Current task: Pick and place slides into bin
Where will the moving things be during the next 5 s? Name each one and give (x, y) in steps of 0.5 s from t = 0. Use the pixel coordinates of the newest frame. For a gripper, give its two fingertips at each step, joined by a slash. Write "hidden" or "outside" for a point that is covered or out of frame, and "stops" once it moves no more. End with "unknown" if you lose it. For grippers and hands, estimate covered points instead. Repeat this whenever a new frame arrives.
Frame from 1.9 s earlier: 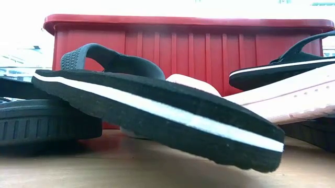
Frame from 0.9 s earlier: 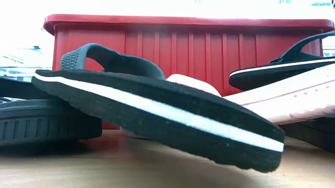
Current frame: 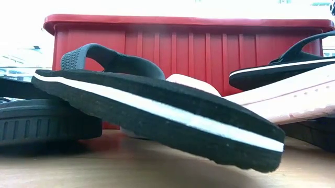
black flip-flop with white stripe: (304, 65) (304, 65) (302, 67) (294, 34) (288, 6) hidden hidden hidden hidden hidden hidden
black robot gripper: outside outside outside outside outside outside outside (229, 20)/(221, 17) (228, 45)/(219, 42) (228, 59)/(218, 56) (228, 66)/(218, 63)

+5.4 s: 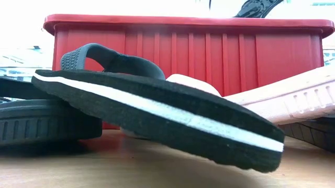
black robot gripper: (228, 70)/(218, 68) (232, 70)/(213, 68) (237, 69)/(207, 66) (245, 46)/(218, 42) (252, 15)/(228, 6) outside outside outside outside outside (88, 22)/(85, 52)

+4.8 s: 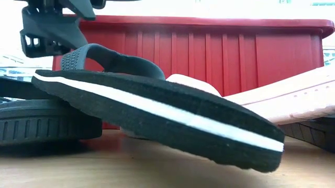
black flip-flop with white stripe: (158, 107) (158, 107) (158, 104) (161, 110) (178, 107) (173, 119) (199, 73) (194, 16) hidden hidden hidden
black robot gripper: (93, 19)/(89, 49) (81, 26)/(80, 57) (93, 40)/(90, 65) (98, 54)/(92, 68) (111, 41)/(100, 60) (111, 51)/(103, 61) (118, 34)/(109, 43) (118, 1)/(110, 9) outside outside outside

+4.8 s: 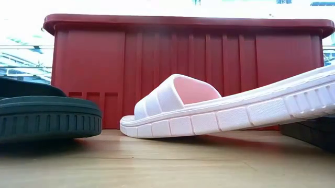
black robot gripper: outside outside outside outside outside outside outside outside (202, 9)/(194, 7) (194, 25)/(185, 22) (195, 46)/(186, 43)

